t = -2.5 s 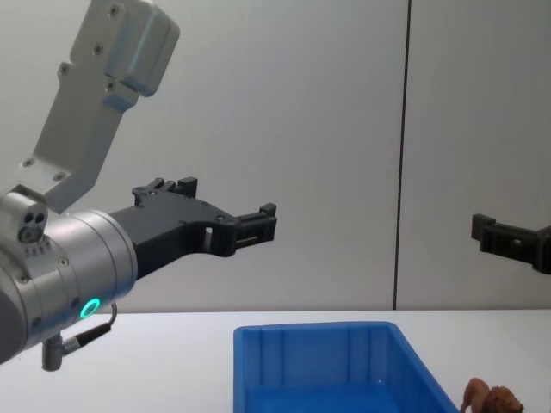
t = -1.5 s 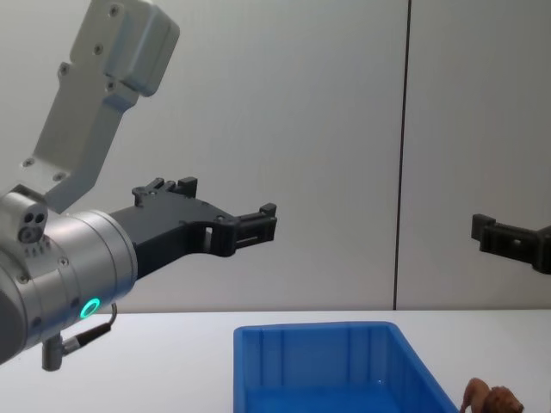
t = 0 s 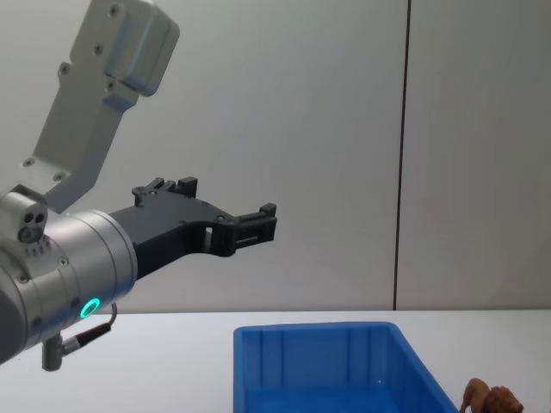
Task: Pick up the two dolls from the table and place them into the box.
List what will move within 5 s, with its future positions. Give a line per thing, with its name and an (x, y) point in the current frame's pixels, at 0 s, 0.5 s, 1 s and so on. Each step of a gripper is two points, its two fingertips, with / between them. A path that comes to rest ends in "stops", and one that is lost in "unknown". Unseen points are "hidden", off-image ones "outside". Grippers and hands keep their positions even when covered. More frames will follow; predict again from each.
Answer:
pink toy pig: hidden hidden hidden hidden (549, 392) (549, 385) (541, 348) (517, 277) (466, 230) (404, 237) (359, 280)
right gripper: outside outside (546, 384)/(549, 366) (530, 400)/(549, 381) (535, 409)/(549, 394) (538, 404)/(549, 395) (522, 363)/(536, 358) (487, 286)/(502, 283) (435, 236)/(437, 234) (379, 242)/(369, 240) (333, 284)/(323, 284)

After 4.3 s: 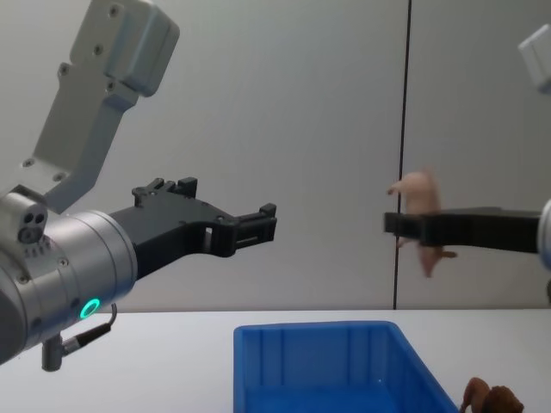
pink toy pig: (423, 219) (377, 262) (340, 331) (326, 395) stops
right gripper: (397, 225)/(387, 222) (351, 267)/(341, 267) (313, 300)/(303, 301) (300, 301)/(290, 302) (331, 283)/(323, 283) (405, 273)/(398, 272) (459, 311)/(462, 309) (488, 348)/(503, 345) (487, 377)/(503, 371) (482, 406)/(496, 398) (474, 411)/(491, 405)

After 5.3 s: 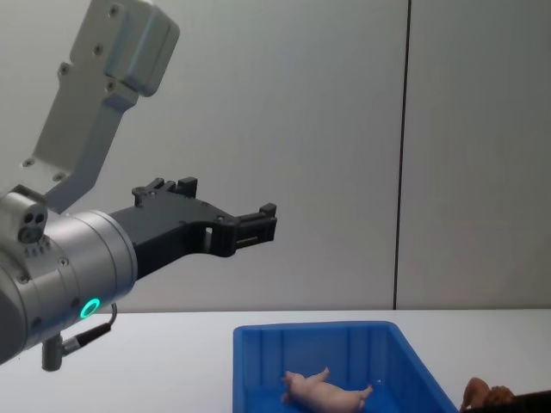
brown toy lion: (492, 402) (492, 402) (488, 402) (486, 393) (479, 351) (444, 289) (410, 262) hidden hidden hidden hidden
right gripper: (467, 411)/(485, 408) (464, 411)/(480, 410) (468, 411)/(477, 410) (472, 406)/(477, 401) (467, 365)/(472, 357) (435, 302)/(435, 296) (389, 281)/(380, 279) (351, 297)/(337, 299) (364, 276)/(350, 279) (387, 248)/(375, 250) (430, 216)/(429, 218)

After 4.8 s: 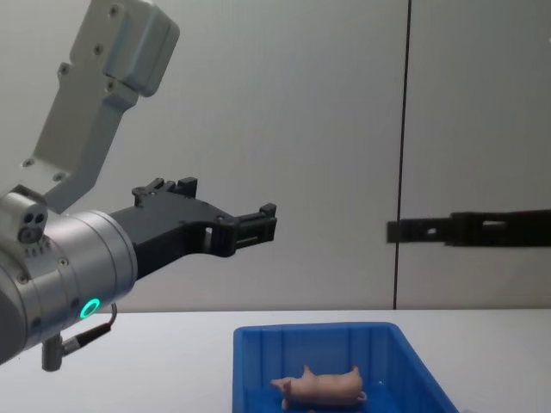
left gripper: (270, 221)/(189, 192) (270, 220)/(189, 191) (246, 208)/(164, 182) (214, 223)/(131, 199) (191, 289)/(107, 264) (184, 345)/(103, 319) (182, 398)/(104, 371) (181, 411)/(107, 399) (181, 411)/(112, 411) (186, 411)/(118, 411) (180, 411)/(114, 411)
right gripper: (400, 231)/(389, 232) (475, 194)/(489, 197) outside outside outside outside outside outside outside outside outside

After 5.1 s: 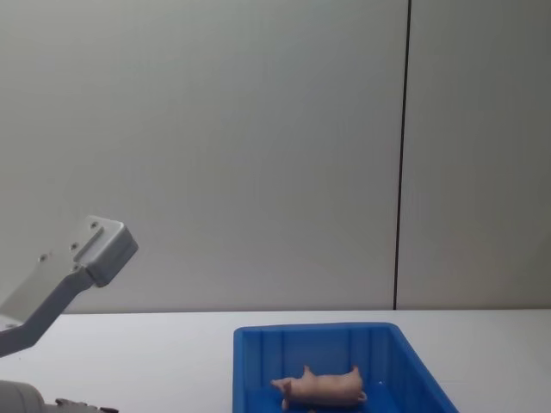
round blue toy: hidden hidden hidden hidden (139, 381) (160, 283) (215, 226) (268, 229) (307, 268) hidden hidden
left gripper: (179, 411)/(113, 411) (167, 411)/(116, 411) (154, 411)/(119, 411) (144, 411)/(121, 411) (139, 390)/(120, 378) (159, 289)/(141, 281) (213, 228)/(195, 223) (266, 230)/(250, 225) (306, 270)/(288, 262) (337, 297)/(300, 281) (343, 299)/(287, 276)

